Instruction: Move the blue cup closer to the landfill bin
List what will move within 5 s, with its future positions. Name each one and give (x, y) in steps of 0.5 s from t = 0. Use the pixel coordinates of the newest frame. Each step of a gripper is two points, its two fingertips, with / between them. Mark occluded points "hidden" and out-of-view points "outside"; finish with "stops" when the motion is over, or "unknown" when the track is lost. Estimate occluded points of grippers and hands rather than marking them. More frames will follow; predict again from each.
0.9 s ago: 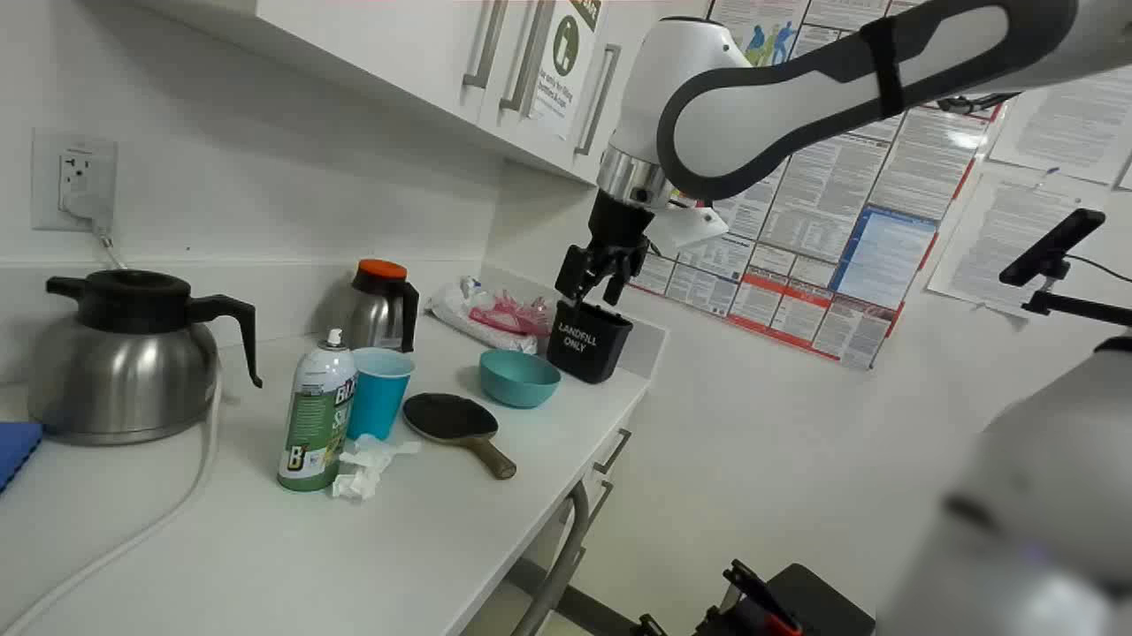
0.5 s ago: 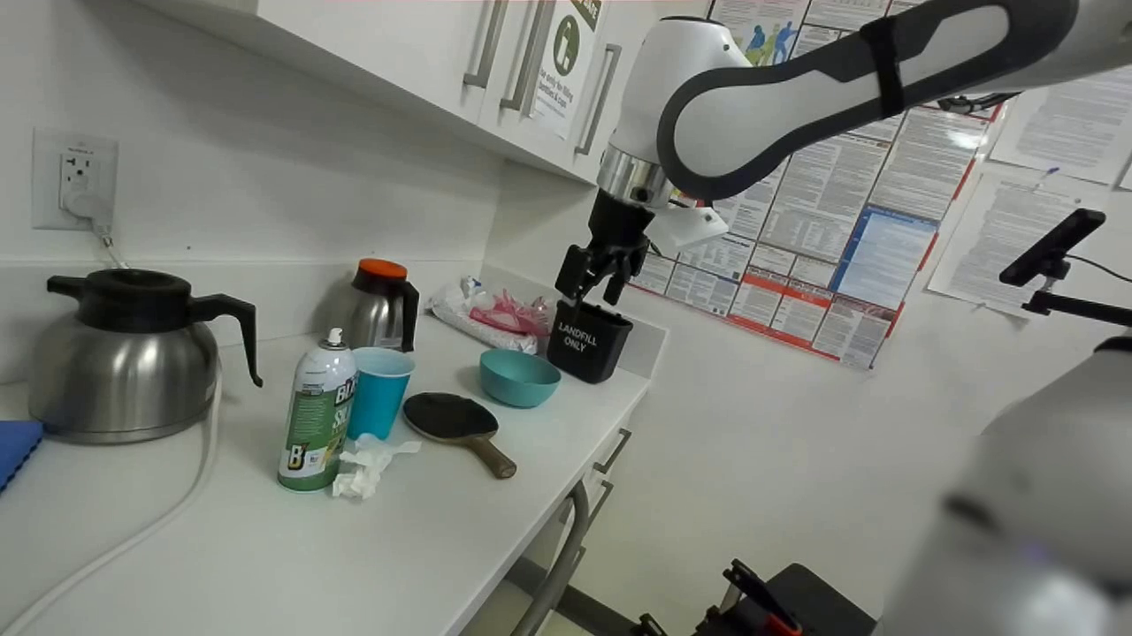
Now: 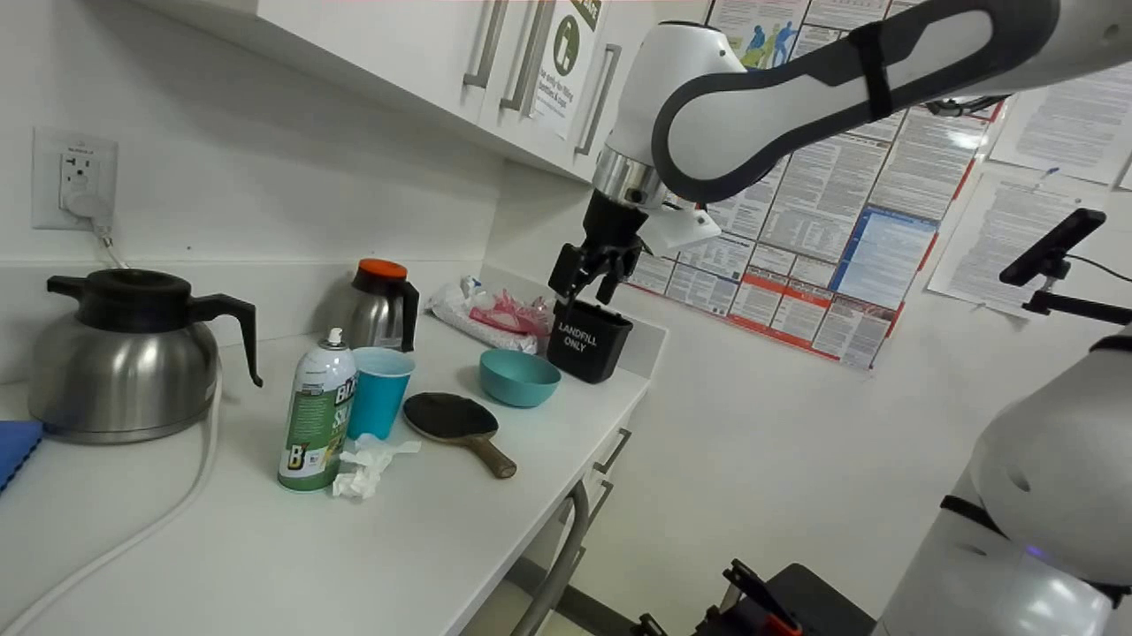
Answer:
blue plastic cup: (377, 394) (377, 394) (377, 394) (377, 394) (377, 394) (375, 393) (370, 390) (375, 375) (418, 355) (503, 348) (557, 346)
gripper: (598, 301)/(559, 315) (529, 319)/(488, 327) (497, 331)/(456, 339) (472, 333)/(427, 338) (441, 345)/(393, 344) (413, 365)/(376, 364) (391, 364)/(382, 363) (381, 355)/(378, 354) (434, 325)/(431, 325) (525, 322)/(522, 321) (603, 329)/(601, 328)

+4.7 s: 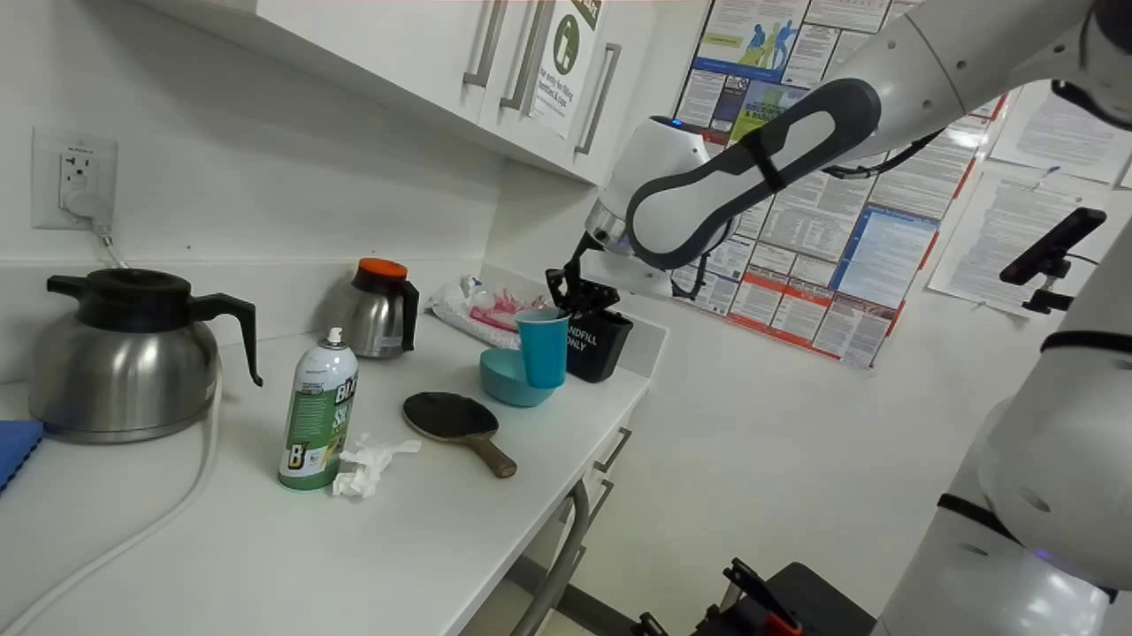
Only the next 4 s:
blue plastic cup: (543, 346) (570, 345) (596, 345) (601, 338) (600, 342) (593, 353) (586, 366) stops
gripper: (562, 325)/(559, 324) (625, 328)/(623, 327) (621, 326)/(619, 325) (623, 321)/(621, 321) (622, 330)/(620, 329) (614, 347)/(612, 346) (608, 357)/(606, 356) (608, 362)/(596, 353) (630, 333)/(601, 310)

